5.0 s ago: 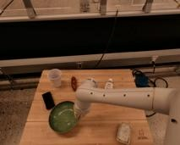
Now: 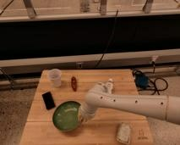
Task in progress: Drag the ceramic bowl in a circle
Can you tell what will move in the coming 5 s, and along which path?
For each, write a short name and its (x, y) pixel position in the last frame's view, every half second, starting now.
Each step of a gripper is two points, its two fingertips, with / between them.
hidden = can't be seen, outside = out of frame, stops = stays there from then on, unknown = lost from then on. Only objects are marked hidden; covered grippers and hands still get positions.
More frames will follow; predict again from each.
green ceramic bowl: (67, 116) (68, 116) (69, 117) (69, 117) (70, 117) (71, 117) (70, 122) (69, 129) (63, 127) (62, 120) (66, 113)
robot's right gripper: (82, 123)/(81, 122) (83, 124)/(81, 123) (83, 124)/(81, 123) (83, 124)/(82, 124) (84, 124)/(82, 123) (84, 125)/(83, 124) (87, 130)/(86, 129) (85, 139)/(84, 138) (78, 134)/(76, 133) (76, 125)/(75, 124) (80, 119)/(79, 118)

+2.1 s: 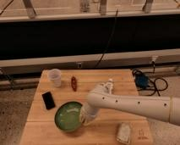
green ceramic bowl: (70, 117) (71, 117) (70, 124) (69, 130) (62, 126) (61, 118) (68, 113) (81, 111) (81, 117) (77, 124) (73, 130)
robot's right gripper: (84, 124)/(82, 123) (85, 125)/(83, 124) (87, 131)/(86, 130) (83, 139)/(82, 139) (77, 133)/(75, 132) (76, 123)/(75, 123) (82, 118)/(81, 117) (95, 118)/(94, 117) (100, 129)/(99, 128) (99, 139)/(98, 137) (88, 139)/(86, 138)

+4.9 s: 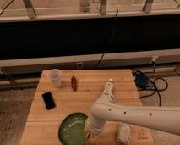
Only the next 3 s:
green ceramic bowl: (75, 130) (69, 127) (66, 118) (68, 110) (78, 109) (86, 116) (81, 120)
robot's right gripper: (89, 139)/(87, 138) (84, 135)/(82, 134) (79, 123)/(78, 123) (82, 117)/(81, 116) (91, 118)/(90, 117) (98, 127)/(97, 126) (97, 134)/(89, 128)

